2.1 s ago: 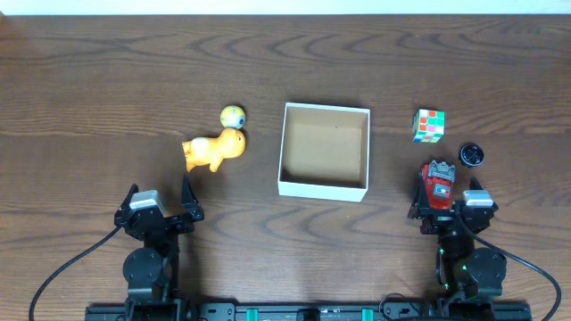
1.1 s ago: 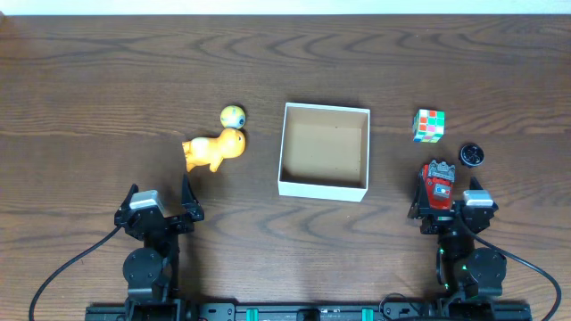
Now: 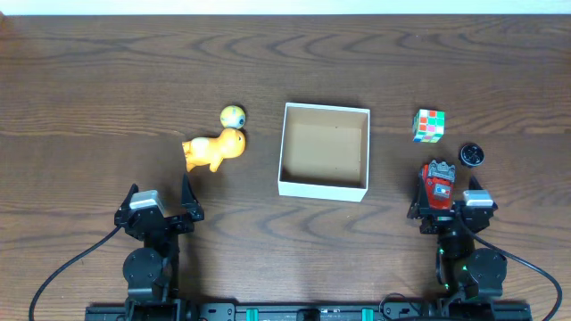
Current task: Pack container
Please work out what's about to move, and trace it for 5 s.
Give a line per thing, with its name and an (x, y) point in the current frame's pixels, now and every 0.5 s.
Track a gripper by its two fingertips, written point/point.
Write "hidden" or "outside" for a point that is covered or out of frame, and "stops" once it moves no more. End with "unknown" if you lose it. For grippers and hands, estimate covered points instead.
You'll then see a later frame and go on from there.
red toy truck: (436, 185) (436, 185) (436, 185) (436, 185) (436, 185) (437, 185) (438, 185) (440, 182) (430, 156) (369, 148) (342, 146)
robot's right gripper: (420, 178)/(469, 178) (449, 165)/(507, 170) (437, 149)/(491, 154) (422, 157)/(470, 161) (422, 167)/(466, 176) (416, 186)/(458, 196) (420, 187)/(452, 195) (422, 182)/(453, 190) (403, 162)/(437, 165) (345, 151)/(378, 146) (323, 150)/(354, 148)

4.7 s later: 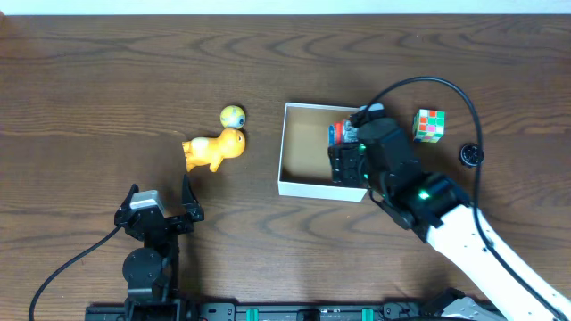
red toy truck: (346, 145) (340, 147) (343, 155) (345, 160) (346, 161) (347, 162) (348, 164) (347, 165) stops
robot's right gripper: (330, 150)/(363, 145) (321, 153)/(352, 151) (327, 167)/(358, 165) (330, 173)/(361, 169) (328, 164)/(360, 160) (336, 154)/(369, 154) (333, 159)/(365, 160) (330, 168)/(361, 168) (327, 170)/(360, 169) (325, 170)/(361, 169) (328, 164)/(362, 162)

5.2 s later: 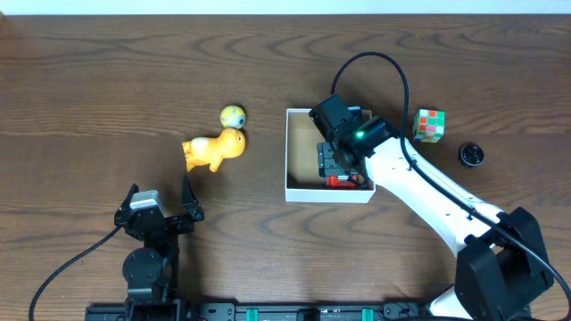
robot's right gripper: (329, 162)/(363, 160) (330, 163)/(359, 160) (331, 164)/(359, 162) (333, 170)/(360, 169) (336, 171)/(355, 171) (339, 172)/(358, 172) (344, 173)/(362, 173) (336, 171)/(369, 169) (324, 146)/(371, 142) (400, 128)/(454, 134) (433, 116)/(480, 130)

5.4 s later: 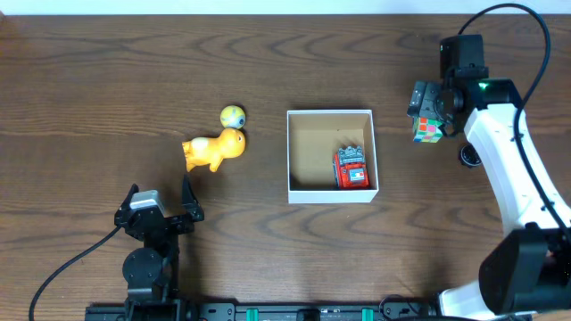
multicolored puzzle cube: (428, 126) (428, 126) (428, 126) (428, 126) (429, 126) (429, 127) (432, 128) (433, 118) (393, 121) (340, 136) (335, 140)
robot's right gripper: (421, 102)/(468, 112) (419, 108)/(463, 116) (411, 109)/(453, 115) (415, 114)/(453, 121) (418, 115)/(452, 122) (414, 121)/(449, 129) (418, 124)/(444, 130) (424, 118)/(450, 124) (378, 104)/(407, 103) (328, 116)/(358, 109) (327, 125)/(357, 117)

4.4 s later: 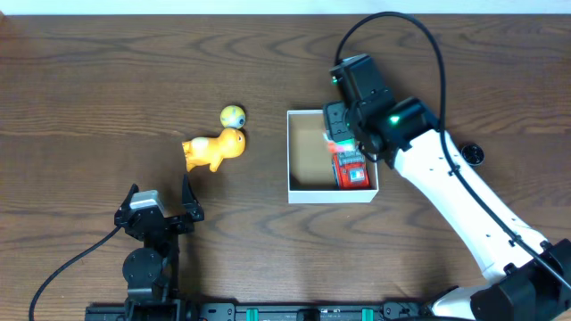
robot's right gripper: (331, 115)/(360, 108) (328, 123)/(358, 115) (318, 131)/(347, 127) (316, 144)/(345, 141) (327, 145)/(356, 142) (330, 144)/(361, 141) (323, 142)/(346, 138) (309, 133)/(309, 133) (319, 130)/(319, 130) (323, 149)/(323, 149) (332, 139)/(332, 139)

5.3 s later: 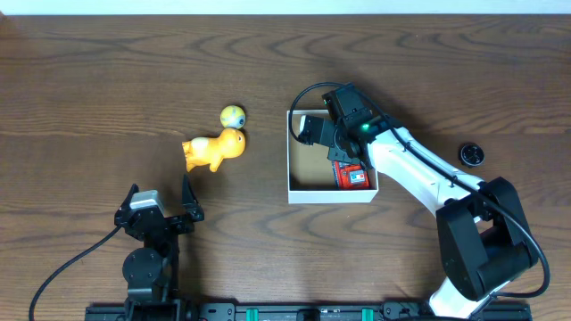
robot's right gripper: (338, 137)/(338, 137) (336, 139)/(336, 139) (331, 119)/(342, 109) (427, 112)/(473, 110) (454, 127)/(501, 135) (449, 145)/(490, 154) (452, 150)/(492, 163) (454, 150)/(484, 162) (457, 155)/(477, 164) (453, 154)/(473, 162) (427, 116)/(449, 121)

